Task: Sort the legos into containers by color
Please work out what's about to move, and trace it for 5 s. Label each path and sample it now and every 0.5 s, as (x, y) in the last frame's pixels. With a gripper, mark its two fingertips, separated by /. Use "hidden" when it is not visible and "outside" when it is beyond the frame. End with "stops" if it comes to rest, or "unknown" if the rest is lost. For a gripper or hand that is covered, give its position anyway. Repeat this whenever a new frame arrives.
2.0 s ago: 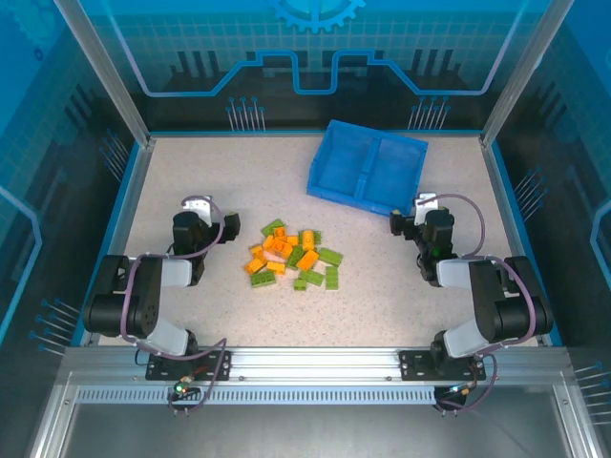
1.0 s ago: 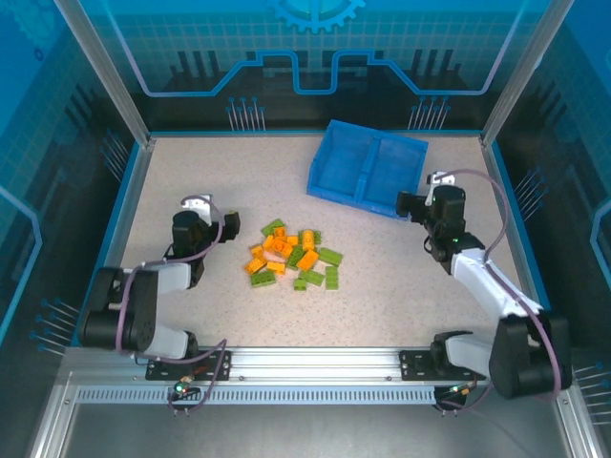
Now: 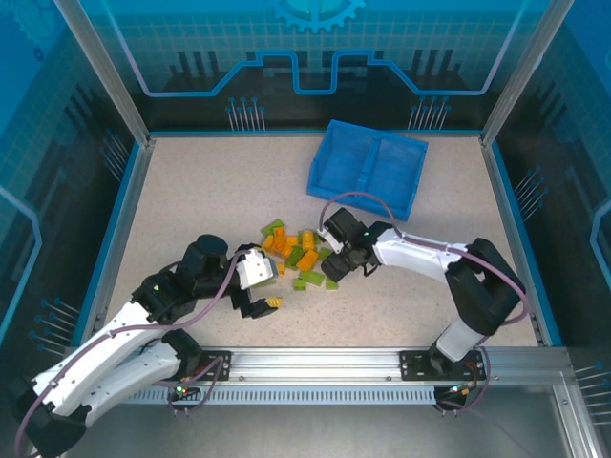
long green lego brick: (330, 257) (320, 243) (342, 226) (364, 208) (386, 190) stops
long green lego brick: (331, 278) (320, 269) stops
long green lego brick: (311, 277) (296, 276) stops
robot's left gripper: (270, 260)/(280, 298) (269, 264)/(278, 302) (268, 264)/(277, 302) (266, 255)/(278, 293) (265, 249)/(284, 281) (293, 230)/(321, 234) (303, 234)/(320, 235) (304, 238)/(313, 239) (327, 181)/(336, 181) (331, 172)/(340, 173) (336, 162)/(351, 164)
robot's right gripper: (332, 269)/(352, 252) (322, 258)/(333, 249) (341, 239)/(352, 233) (389, 165)/(401, 166) (379, 179)/(398, 182) (385, 205)/(415, 212) (370, 243)/(402, 248) (369, 245)/(401, 251) (373, 239)/(403, 246) (377, 240)/(408, 247) (378, 241)/(408, 249)

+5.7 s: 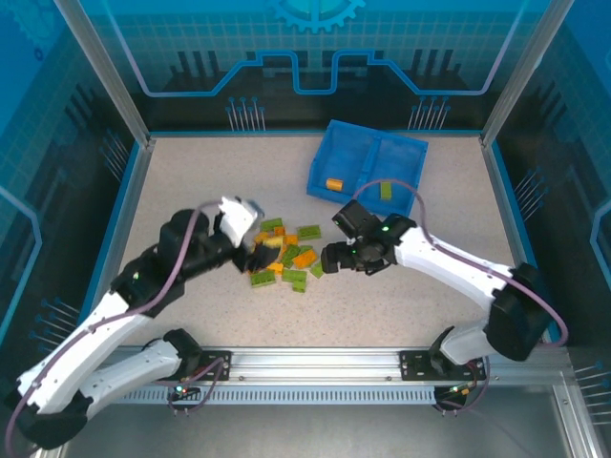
long green lego brick: (322, 266) hidden hidden hidden hidden (391, 184) (394, 183) (399, 182) stops
robot's left gripper: (259, 215)/(281, 239) (252, 260)/(266, 298) (256, 262)/(268, 301) (261, 269)/(269, 310) (261, 269)/(269, 310) (262, 266)/(273, 306) (259, 249)/(280, 280) (285, 240)/(312, 250) (302, 257)/(317, 266) (306, 259)/(314, 264) (321, 191)/(331, 195)
robot's right gripper: (330, 265)/(360, 263) (313, 276)/(340, 259) (315, 280)/(333, 261) (323, 272)/(337, 260) (373, 172)/(393, 169) (378, 179)/(399, 181) (379, 169)/(405, 173) (364, 242)/(396, 240) (366, 255)/(399, 253) (365, 256)/(398, 255) (366, 247)/(397, 249)

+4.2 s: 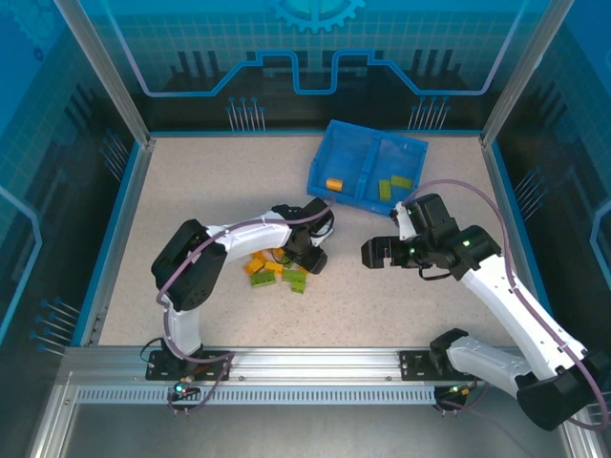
long orange lego brick: (305, 262) hidden hidden hidden (346, 188) stops
robot's left gripper: (303, 260)/(316, 268) (308, 249)/(317, 254) (329, 169)/(339, 172) (332, 170)/(346, 173) (303, 170)/(320, 170) (255, 240)/(272, 231) (264, 247)/(281, 239) (265, 251)/(279, 244) (270, 249)/(279, 245) (333, 195)/(343, 195) (339, 162)/(348, 163)
robot's right gripper: (366, 256)/(399, 255) (362, 254)/(393, 254) (369, 246)/(400, 249) (372, 246)/(403, 250) (370, 246)/(401, 250) (362, 246)/(394, 250) (364, 246)/(396, 250) (364, 247)/(396, 251) (347, 252)/(378, 251) (352, 245)/(383, 245) (360, 245)/(392, 245)

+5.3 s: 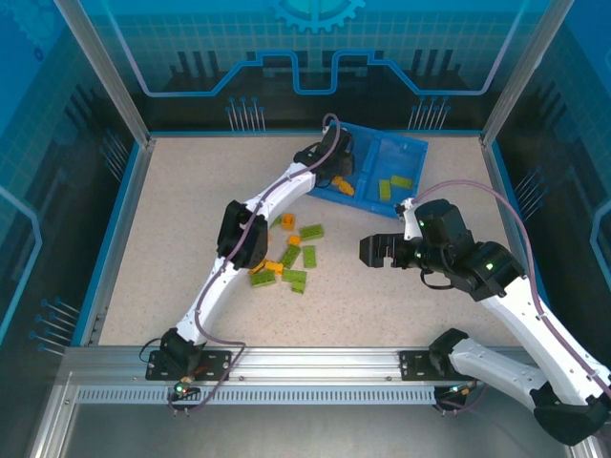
long green lego brick: (311, 232) (311, 232) (311, 232) (311, 232) (311, 232) hidden hidden hidden hidden (377, 195) (376, 196)
robot's left gripper: (336, 163)/(347, 164) (337, 156)/(350, 156) (278, 174)/(294, 179) (259, 252)/(275, 288) (266, 262)/(275, 302) (266, 268)/(274, 308) (266, 267)/(275, 306) (280, 235)/(296, 274) (277, 207)/(306, 228) (258, 226)/(292, 231) (266, 213)/(298, 208)
robot's right gripper: (363, 247)/(395, 245) (364, 248)/(396, 246) (343, 244)/(377, 242) (313, 225)/(339, 240) (297, 224)/(320, 240) (309, 237)/(321, 244) (333, 238)/(344, 242) (357, 206)/(370, 207) (377, 184)/(389, 186) (370, 185)/(385, 189) (353, 195)/(377, 197)

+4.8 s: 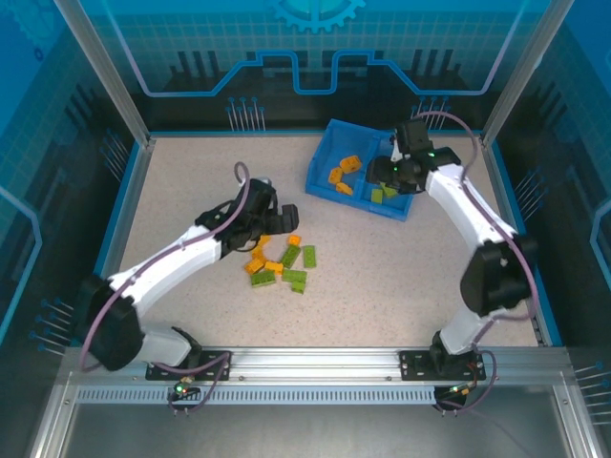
small orange lego brick: hidden (287, 221) (290, 222) (291, 222) hidden hidden hidden (328, 168) stops
robot's left gripper: (256, 218)/(290, 215) (277, 216)/(303, 212) (283, 220)/(296, 219) (285, 220)/(295, 219) (326, 169)/(337, 171) (336, 155)/(345, 158) (329, 156)/(346, 160) (297, 146)/(315, 151) (252, 229)/(274, 253) (249, 245)/(270, 278) (251, 245)/(271, 279)
robot's right gripper: (371, 177)/(391, 182) (347, 217)/(375, 217) (347, 219)/(377, 218) (345, 218)/(375, 218) (347, 215)/(377, 215) (357, 212)/(388, 211) (358, 211)/(389, 211) (348, 217)/(379, 216) (308, 253)/(335, 245) (305, 268)/(326, 260) (306, 263)/(319, 259)

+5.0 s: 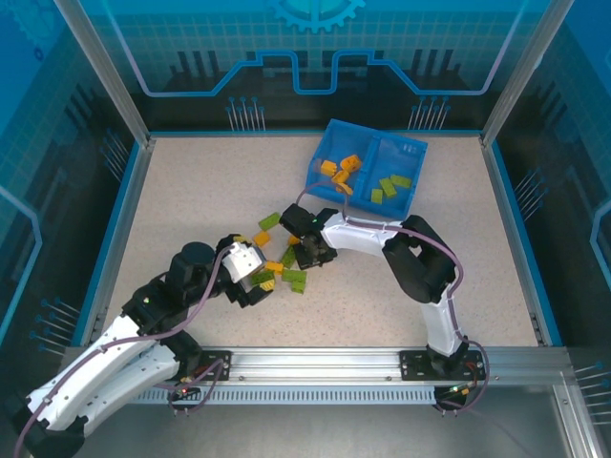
long green lego brick: (290, 255) (290, 255) (290, 255) (290, 255) (290, 255) (290, 255) (291, 256) (300, 248) hidden hidden (390, 198)
robot's left gripper: (251, 245)/(272, 279) (272, 253)/(284, 291) (279, 231)/(298, 267) (264, 225)/(291, 248) (263, 229)/(293, 243) (281, 233)/(308, 239) (281, 255)/(299, 259) (293, 253)/(303, 255) (366, 184)/(376, 187) (380, 186)/(390, 189) (383, 170)/(399, 175)
robot's right gripper: (306, 263)/(319, 259) (319, 246)/(330, 243) (366, 178)/(378, 178) (376, 165)/(391, 168) (378, 158)/(397, 162) (358, 205)/(387, 208) (348, 235)/(380, 239) (342, 231)/(374, 236) (367, 207)/(398, 215) (381, 216)/(413, 224) (386, 217)/(418, 226)

